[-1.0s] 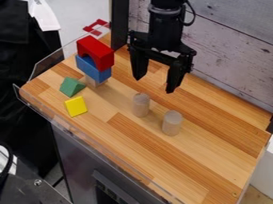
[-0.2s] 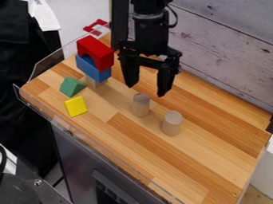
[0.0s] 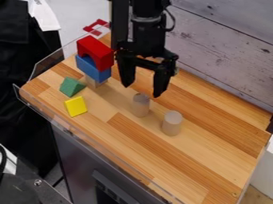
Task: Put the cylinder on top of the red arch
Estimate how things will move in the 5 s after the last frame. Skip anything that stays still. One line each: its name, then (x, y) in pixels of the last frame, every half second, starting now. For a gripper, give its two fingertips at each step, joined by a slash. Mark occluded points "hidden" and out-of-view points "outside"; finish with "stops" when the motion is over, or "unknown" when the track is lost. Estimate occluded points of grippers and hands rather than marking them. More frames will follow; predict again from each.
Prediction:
wooden cylinder: (141, 105) (140, 105) (138, 104) (137, 96) (123, 38) (98, 7) (88, 14) (83, 20) (88, 33) (95, 39) (97, 40)
black robot gripper: (127, 86)/(156, 97) (120, 92)/(148, 105) (121, 100)/(143, 111) (126, 91)/(144, 102) (111, 37)/(128, 44) (85, 5)/(102, 10) (75, 12)/(92, 17) (70, 17)/(86, 23) (75, 29)/(91, 36) (81, 34)/(99, 43) (79, 20)/(104, 30)

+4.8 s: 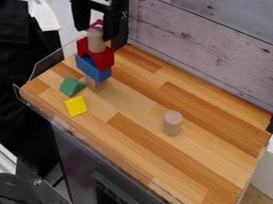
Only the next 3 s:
black robot gripper: (81, 30)/(106, 40) (76, 5)/(101, 15) (89, 24)/(114, 36) (109, 60)/(136, 76) (129, 95)/(156, 114) (134, 102)/(162, 120) (131, 95)/(162, 110)

